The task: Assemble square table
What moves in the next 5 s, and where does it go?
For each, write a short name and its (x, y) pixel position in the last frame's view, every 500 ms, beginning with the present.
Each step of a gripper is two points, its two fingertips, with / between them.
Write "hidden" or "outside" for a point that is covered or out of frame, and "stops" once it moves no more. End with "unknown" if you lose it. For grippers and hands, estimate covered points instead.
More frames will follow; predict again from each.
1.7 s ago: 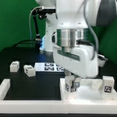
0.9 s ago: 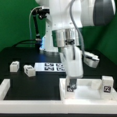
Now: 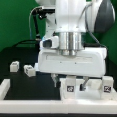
gripper: (60, 88)/(80, 90) (65, 88)/(74, 90) (63, 88)/(72, 90) (65, 81)/(79, 84) (68, 68)/(88, 71) (69, 68)/(88, 71) (81, 66)/(95, 69) (79, 68)/(90, 71) (79, 73)/(85, 78) (76, 74)/(81, 80) (71, 81)/(75, 88)

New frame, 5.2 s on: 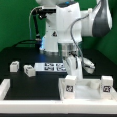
white square tabletop: (88, 92) (88, 92) (84, 90) (80, 88) (75, 86) (65, 83) (66, 82) (64, 82) (60, 83) (62, 85) (78, 89)
white table leg with tags: (70, 88) (70, 88) (71, 86) (72, 85) (72, 83) (77, 77) (83, 74) (83, 73) (82, 72) hidden (83, 74)
white table leg with tags: (107, 88) (107, 88) (104, 85) (101, 82) (98, 79) (86, 70) (79, 67) hidden hidden (47, 70) (59, 74)
gripper: (71, 82)/(74, 87) (72, 84)/(72, 85) (72, 84)/(72, 85) (66, 83)/(67, 83) (57, 81)/(58, 82) (44, 81)/(45, 81) (44, 82)/(45, 82) (46, 87)/(47, 87) (65, 91)/(66, 90) (72, 91)/(72, 91) (87, 97)/(87, 97)

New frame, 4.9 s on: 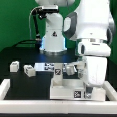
white square tabletop: (77, 89) (80, 89) (88, 90) (87, 89) (87, 89) (87, 88) (87, 89) (87, 89) (87, 89) (87, 88) (86, 89)
white table leg with tags: (82, 74) (85, 74) (92, 75) (91, 75) stops
white table leg with tags: (58, 74) (61, 74) (68, 75) (67, 74) (67, 74) (67, 74) (67, 74) (67, 74) (67, 74) (67, 73) (66, 74)
gripper: (87, 98)/(87, 97) (91, 97)/(91, 97) (101, 100)/(100, 99) (97, 98)/(97, 98) (97, 98)/(96, 97) (99, 97)/(98, 96) (99, 98)/(98, 97) (99, 98)/(98, 97) (99, 98)/(98, 97) (99, 96)/(98, 96) (100, 97)/(99, 97)

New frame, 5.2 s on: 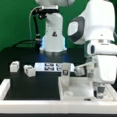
white square tabletop: (85, 90) (82, 90) stops
white table leg with tags: (66, 75) (63, 75) stops
gripper: (99, 97)/(98, 97) (103, 98)/(97, 95) (103, 97)/(97, 95) (103, 97)/(97, 95) (90, 71)/(91, 72) (79, 68)/(86, 69) (53, 57)/(63, 59) (42, 58)/(53, 59) (40, 60)/(52, 59) (30, 62)/(43, 60) (26, 65)/(39, 62)

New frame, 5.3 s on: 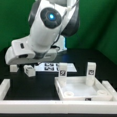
white table leg with tags: (29, 71) (29, 71) (29, 71) (29, 71) (30, 71) (30, 71) (30, 66) (32, 57) (52, 44) (54, 50) (75, 58)
gripper: (20, 67)/(34, 65) (20, 68)/(35, 66) (23, 69)/(37, 67) (23, 72)/(37, 70) (26, 72)/(34, 71) (27, 72)/(33, 71) (29, 61)/(35, 60) (29, 58)/(36, 57) (48, 41)/(57, 42) (51, 48)/(59, 48) (82, 58)/(91, 58)

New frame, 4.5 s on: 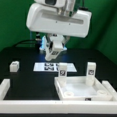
white table leg with tags: (54, 50) (75, 58) (84, 65) (90, 70) (100, 73) (103, 76) (104, 79) (104, 82) (105, 83) (103, 83) (102, 83)
gripper: (51, 48)/(59, 48) (82, 58)/(91, 58) (75, 61)/(83, 61) (95, 65)/(104, 64) (97, 67)/(106, 67) (98, 72)/(106, 71) (101, 74)/(109, 74) (100, 77)/(108, 77) (101, 78)/(110, 78) (97, 78)/(114, 78) (96, 78)/(114, 78)

